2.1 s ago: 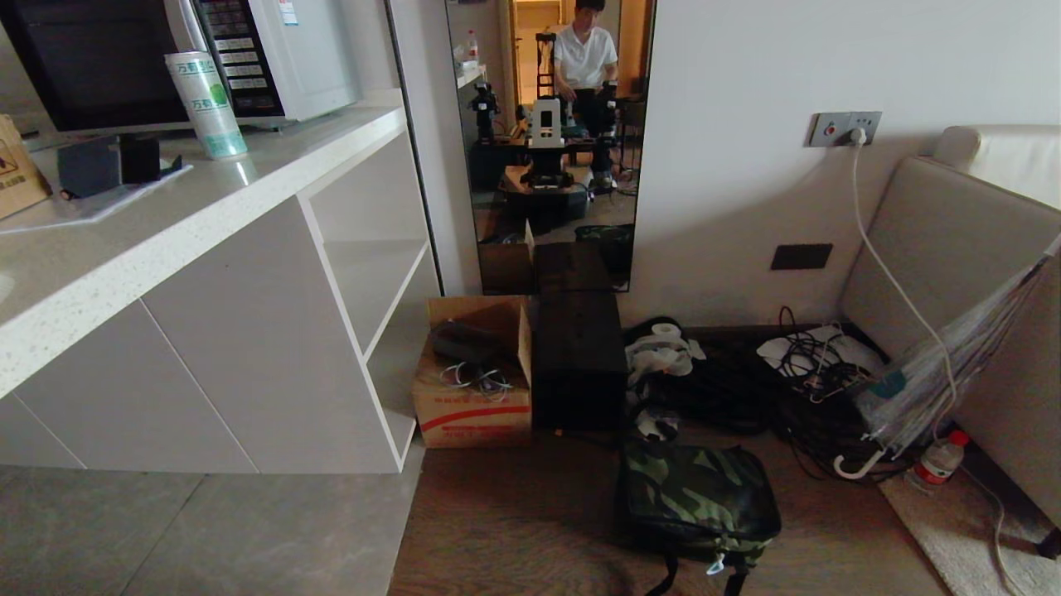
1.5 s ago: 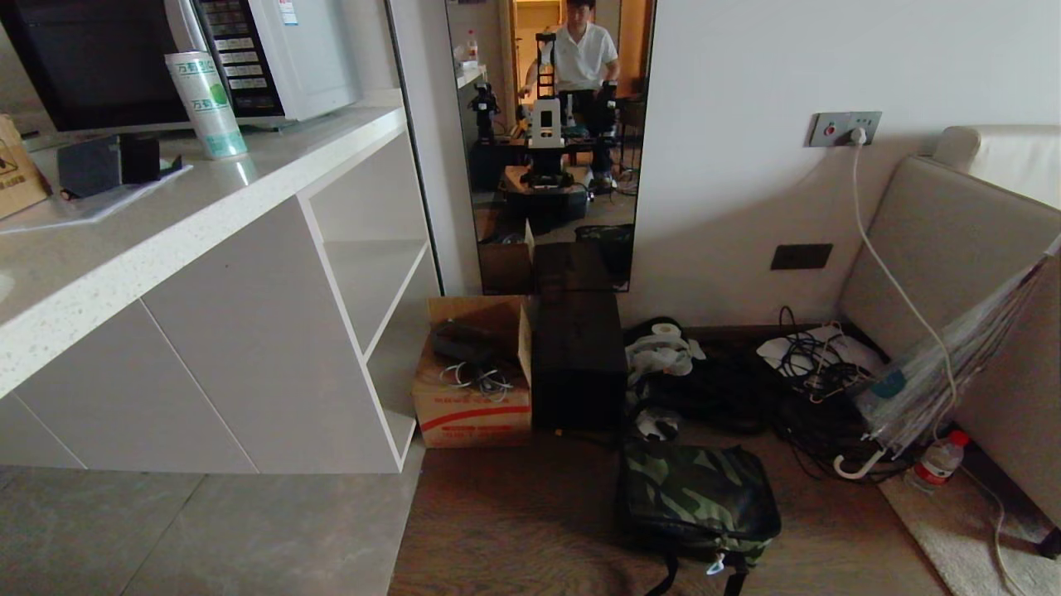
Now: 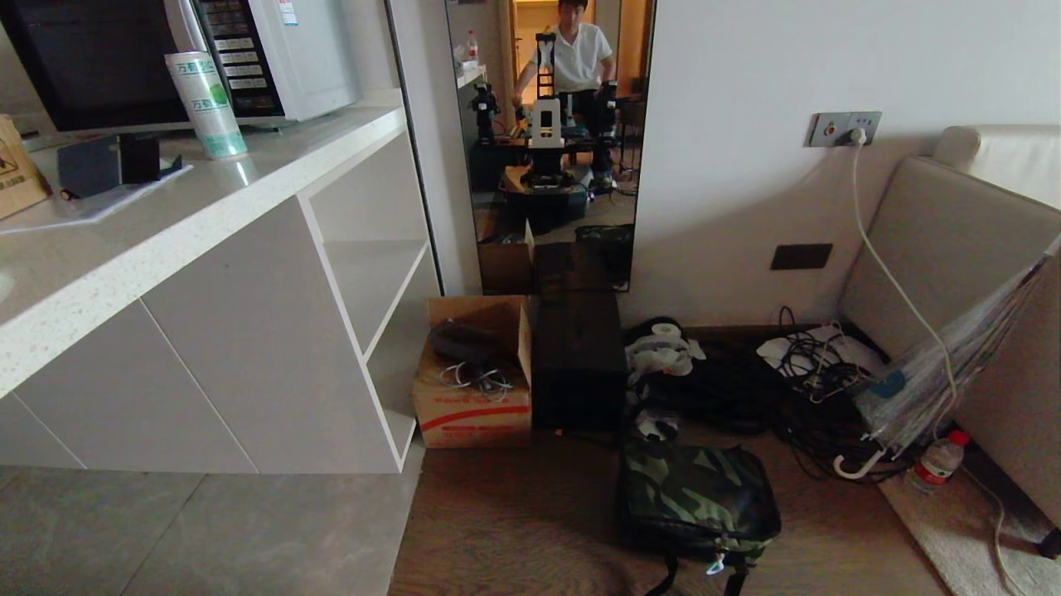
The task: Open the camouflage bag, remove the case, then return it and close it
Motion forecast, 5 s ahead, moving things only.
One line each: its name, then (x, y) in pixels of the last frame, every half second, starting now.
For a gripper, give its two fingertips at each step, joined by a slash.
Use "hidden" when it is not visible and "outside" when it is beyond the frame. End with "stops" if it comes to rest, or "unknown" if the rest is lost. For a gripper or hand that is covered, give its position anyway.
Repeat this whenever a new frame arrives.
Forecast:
camouflage bag: (696, 502) (696, 502) (696, 502) (697, 494) (698, 482) (703, 455) (706, 433) (712, 411) (720, 389) (730, 366) (744, 344)

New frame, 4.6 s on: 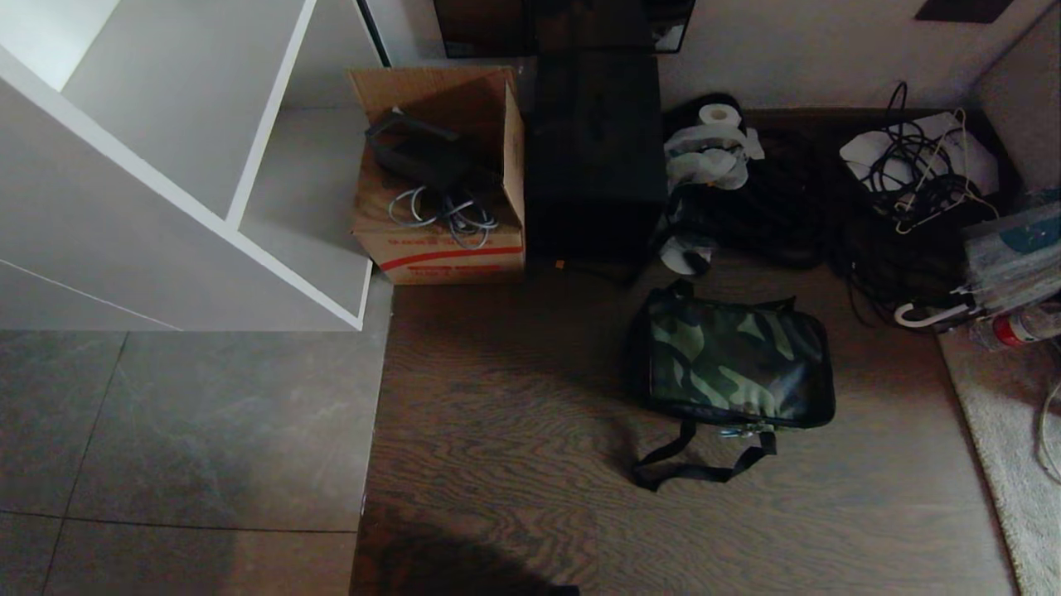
camouflage bag: (734, 361) (747, 339) (762, 320) (772, 310) stops
robot's right gripper: outside outside outside outside outside outside (892, 456)/(893, 456) (791, 449)/(804, 452) (777, 454)/(816, 456) (783, 458)/(830, 451) (770, 431)/(820, 426)

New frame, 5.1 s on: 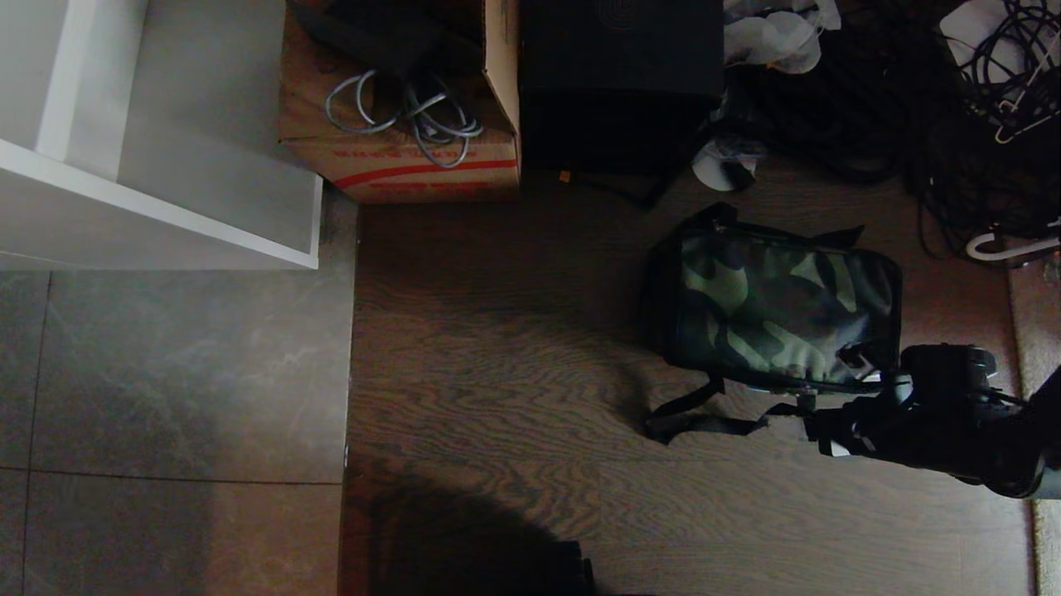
camouflage bag: (774, 308) (774, 308) (774, 305) (774, 305) (775, 308) (777, 312) (778, 315) (784, 321) (790, 329) (794, 338) (799, 350)
robot's right gripper: (768, 431)/(818, 425) (752, 419)/(800, 415) (747, 401)/(795, 393) (753, 402)/(792, 395) (772, 391)/(774, 391) (781, 409)/(783, 408) (822, 439)/(824, 438) (852, 437)/(854, 436) (868, 454)/(870, 453) (881, 485)/(883, 485) (886, 463)/(888, 462)

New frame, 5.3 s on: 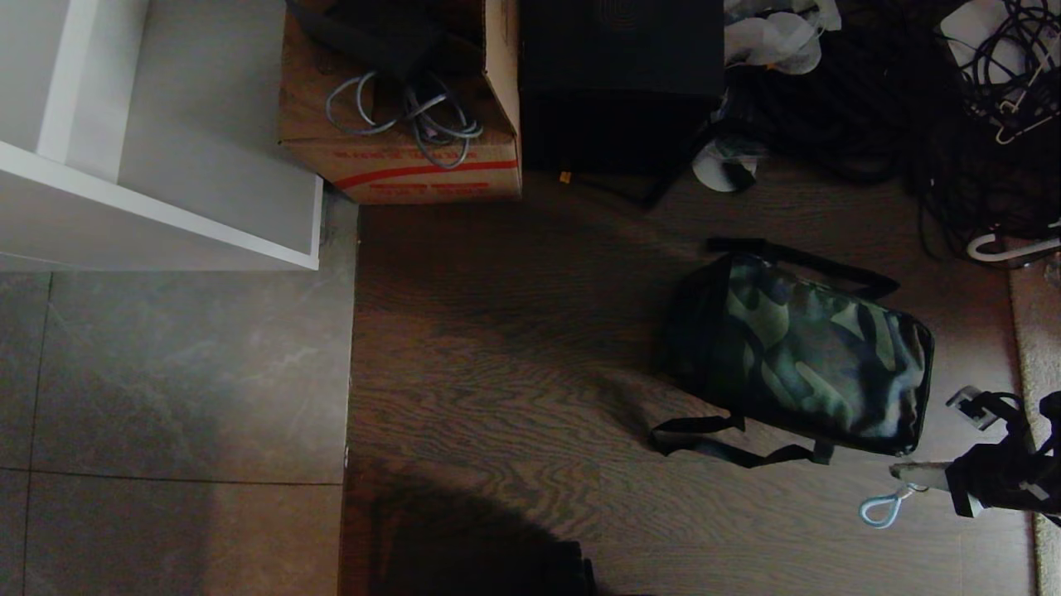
robot's right gripper: (898, 477)/(899, 476) (910, 478)/(912, 477) (917, 476)/(919, 475) (918, 465)/(920, 463) (920, 452)/(922, 451) (920, 435)/(922, 434) (918, 431)/(924, 427) (911, 444)/(937, 432) (948, 435)/(989, 449) (988, 413)/(1039, 477) (961, 384)/(1015, 450)

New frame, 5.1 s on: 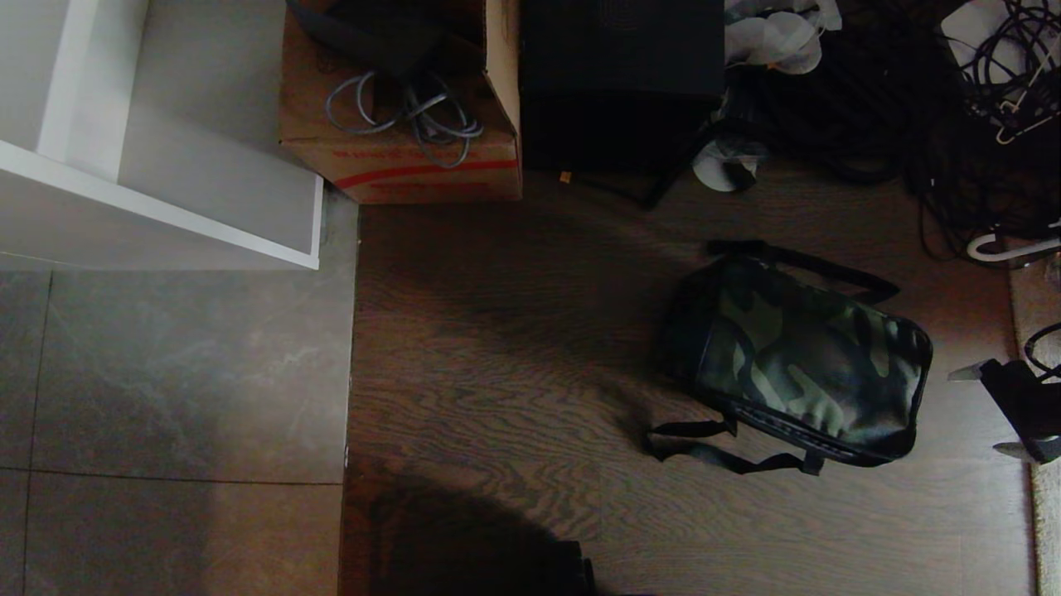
robot's right gripper: (957, 385)/(1009, 452) (936, 385)/(972, 456) (907, 360)/(923, 432) (956, 352)/(981, 424) (973, 400)/(1037, 453) (958, 464)/(1015, 474) (945, 496)/(974, 481) (947, 466)/(989, 500) (935, 431)/(984, 486) (916, 390)/(964, 453) (903, 363)/(930, 433)

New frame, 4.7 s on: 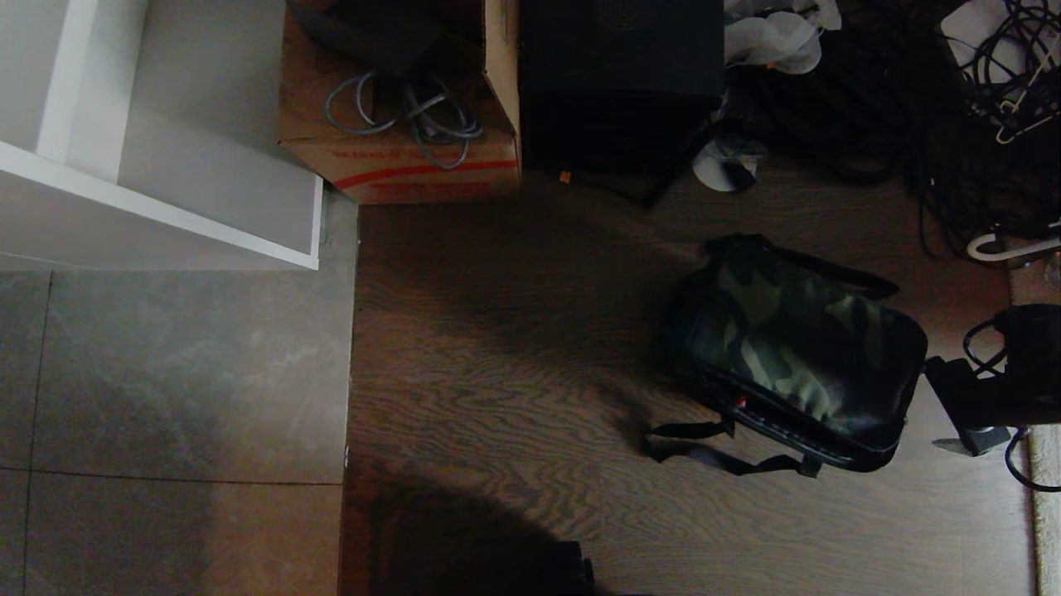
robot's right gripper: (904, 381)/(945, 447) (908, 359)/(931, 430) (921, 366)/(926, 438) (914, 371)/(907, 439) (897, 375)/(890, 438) (890, 402)/(888, 419) (896, 409)/(895, 412) (937, 397)/(937, 400) (942, 390)/(943, 393) (942, 367)/(943, 369) (946, 320)/(948, 322)

